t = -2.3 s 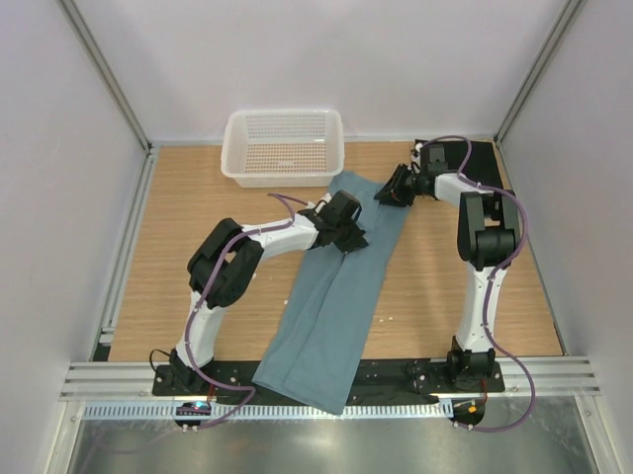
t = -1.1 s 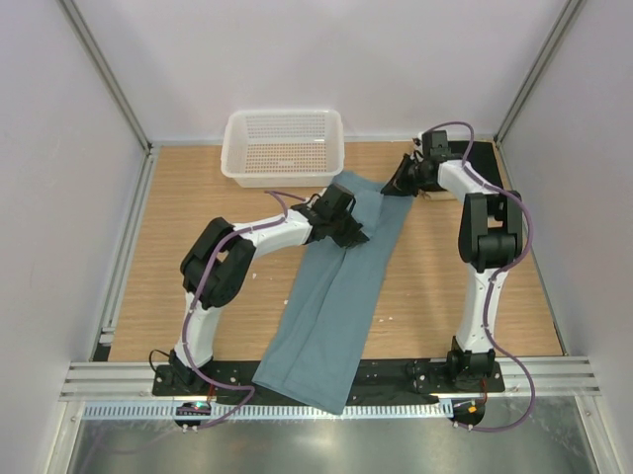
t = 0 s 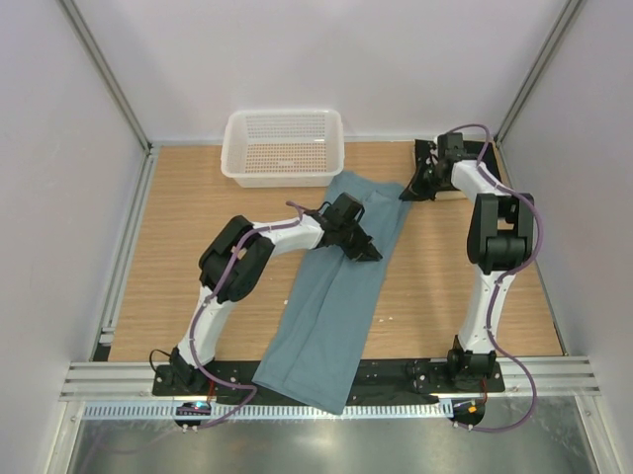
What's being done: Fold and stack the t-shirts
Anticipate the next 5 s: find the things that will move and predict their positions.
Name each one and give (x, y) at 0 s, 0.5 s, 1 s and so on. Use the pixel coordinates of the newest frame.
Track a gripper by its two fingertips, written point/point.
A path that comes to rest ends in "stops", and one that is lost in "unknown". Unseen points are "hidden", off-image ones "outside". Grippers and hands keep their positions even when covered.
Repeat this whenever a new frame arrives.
white plastic basket: (283, 148) (283, 148) (283, 148) (283, 148) (283, 148) (283, 148) (283, 148) (283, 148) (269, 149) (260, 151) (260, 151)
robot's left gripper: (379, 259)/(381, 257) (364, 242)/(370, 237) (366, 231)/(368, 230) (354, 248)/(356, 247) (352, 250)/(356, 247) (338, 240)/(349, 236) (278, 264)/(290, 261) (245, 263)/(258, 258) (243, 284)/(255, 279) (251, 286)/(262, 280) (251, 286)/(262, 280)
robot's right gripper: (402, 199)/(402, 199) (404, 190)/(411, 193) (362, 187)/(362, 187) (355, 204)/(355, 204) (355, 195)/(355, 195) (367, 175)/(367, 175) (375, 193)/(407, 200) (365, 178)/(367, 179) (323, 172)/(324, 172) (347, 175)/(368, 180) (340, 203)/(363, 206)

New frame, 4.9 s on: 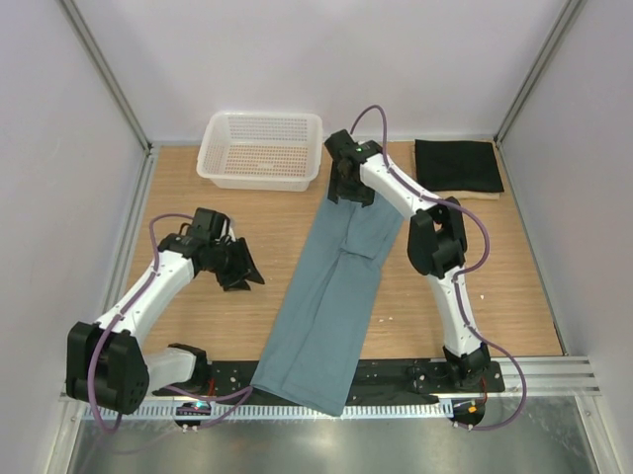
blue-grey t-shirt: (333, 294) (333, 288) (335, 264) (336, 259) (336, 259) (336, 259) (336, 259) (339, 259) (340, 259) (340, 259) (342, 254)
robot's left gripper: (251, 286)/(262, 281) (249, 286)/(262, 278) (262, 293)/(277, 283) (260, 308)/(271, 301) (260, 324)/(274, 317) (260, 330)/(275, 324) (257, 331)/(277, 323) (263, 345)/(282, 337) (277, 352)/(292, 346) (284, 353)/(284, 353) (288, 336)/(288, 336)
robot's right gripper: (340, 202)/(363, 205) (339, 197)/(363, 198) (336, 172)/(363, 169) (344, 200)/(368, 202) (354, 341)/(373, 346) (343, 363)/(357, 370) (357, 365)/(357, 365) (366, 367)/(366, 367) (367, 367)/(367, 367) (367, 367)/(367, 367) (370, 356)/(370, 356)

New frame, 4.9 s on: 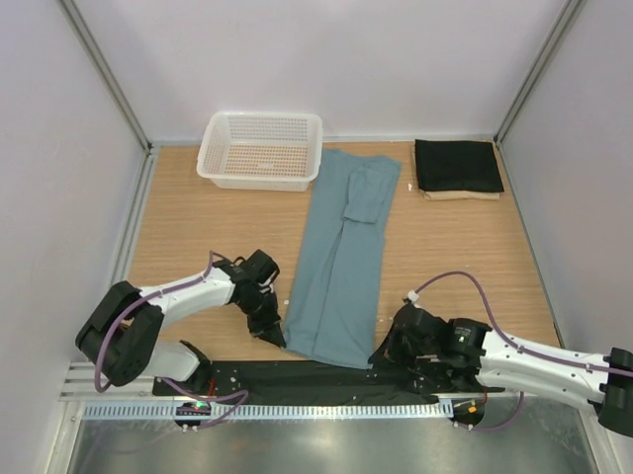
blue-grey t-shirt: (341, 257) (345, 233) (348, 221) stops
robot's left gripper: (284, 344)/(284, 344) (306, 276)/(306, 276) (312, 230)/(312, 230) (313, 225)/(313, 225) (315, 220)/(316, 220) (307, 224)/(319, 216) (320, 235)/(322, 234) (318, 261)/(318, 261) (311, 273)/(311, 273) (311, 274)/(311, 274) (311, 272)/(315, 270)
robot's right gripper: (371, 362)/(371, 362) (380, 294)/(380, 294) (386, 244)/(386, 244) (384, 234)/(384, 234) (386, 229)/(386, 229) (385, 213)/(396, 219) (385, 234)/(387, 235) (337, 268)/(338, 268) (335, 273)/(335, 273) (367, 280)/(367, 280) (383, 280)/(384, 280)

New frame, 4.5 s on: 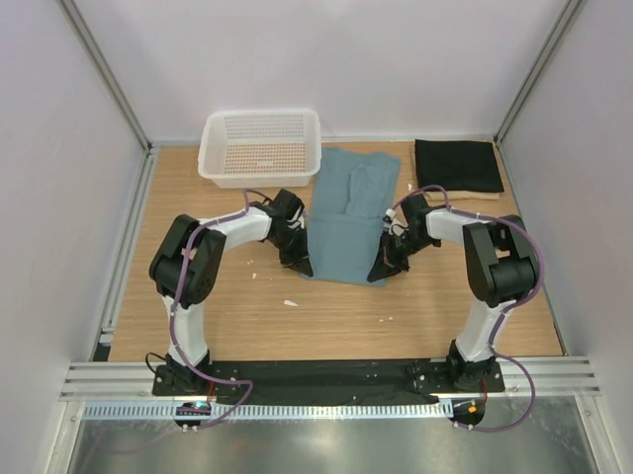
blue-grey t-shirt: (350, 215) (349, 217) (348, 219) (347, 239) (347, 256) stops
robot's left gripper: (311, 274)/(311, 274) (313, 270)/(317, 269) (324, 266)/(325, 266) (326, 294)/(327, 294) (310, 310)/(321, 308) (290, 323)/(311, 315) (285, 329)/(304, 318) (287, 331)/(307, 317) (294, 328)/(311, 315) (302, 328)/(312, 319) (303, 325)/(309, 320)
robot's right gripper: (369, 280)/(369, 280) (382, 277)/(384, 278) (359, 263)/(360, 264) (370, 294)/(372, 295) (386, 308)/(395, 313) (384, 331)/(397, 341) (383, 328)/(392, 336) (385, 328)/(388, 331) stops

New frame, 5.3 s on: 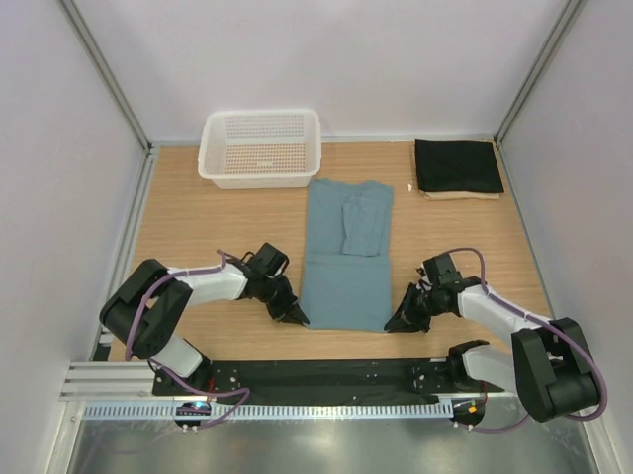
blue-grey t-shirt: (347, 256) (345, 268) (344, 261) (344, 254) (343, 247) (345, 242) (346, 237) (347, 237) (344, 255) (342, 273) (340, 283)
robot's left gripper: (306, 321)/(306, 321) (301, 328)/(301, 328) (298, 335)/(298, 335) (299, 271)/(300, 271) (307, 224)/(307, 224) (306, 208)/(310, 205) (283, 206)/(301, 198) (299, 246)/(316, 240) (313, 268)/(316, 267) (294, 274)/(312, 270) (301, 254)/(318, 254)
robot's right gripper: (387, 328)/(388, 329) (392, 338)/(392, 338) (397, 340)/(398, 340) (388, 284)/(388, 284) (388, 234)/(388, 234) (383, 206)/(384, 207) (389, 203)/(404, 210) (375, 237)/(391, 247) (373, 265)/(376, 267) (378, 278)/(398, 286) (377, 261)/(389, 264)

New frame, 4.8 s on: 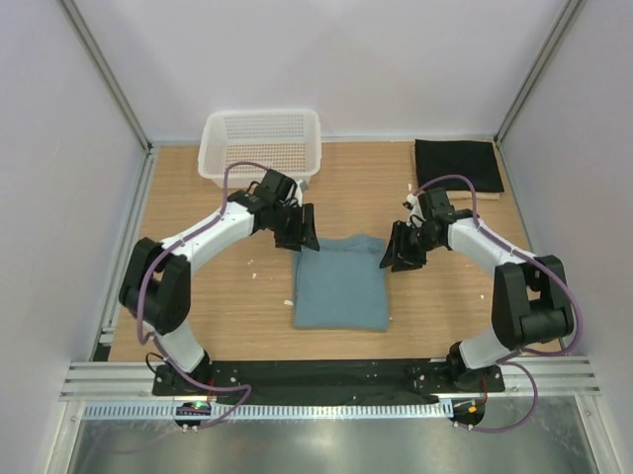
blue-grey t-shirt: (340, 283) (340, 283) (340, 281) (340, 280) (340, 279) (338, 279) (335, 268) (335, 268) (335, 266) stops
robot's left gripper: (303, 249)/(319, 248) (300, 254)/(317, 255) (311, 253)/(312, 253) (301, 263)/(301, 263) (294, 275)/(295, 275) (294, 256)/(294, 256) (293, 233)/(302, 231) (296, 228)/(299, 228) (314, 237)/(315, 236) (308, 232)/(308, 232) (301, 229)/(305, 226)
robot's right gripper: (381, 266)/(391, 269) (374, 260)/(386, 263) (377, 256)/(378, 256) (376, 267)/(377, 267) (381, 269)/(381, 269) (374, 252)/(374, 252) (380, 216)/(390, 220) (367, 225)/(370, 226) (352, 240)/(352, 240) (358, 230)/(358, 230) (363, 219)/(365, 221)

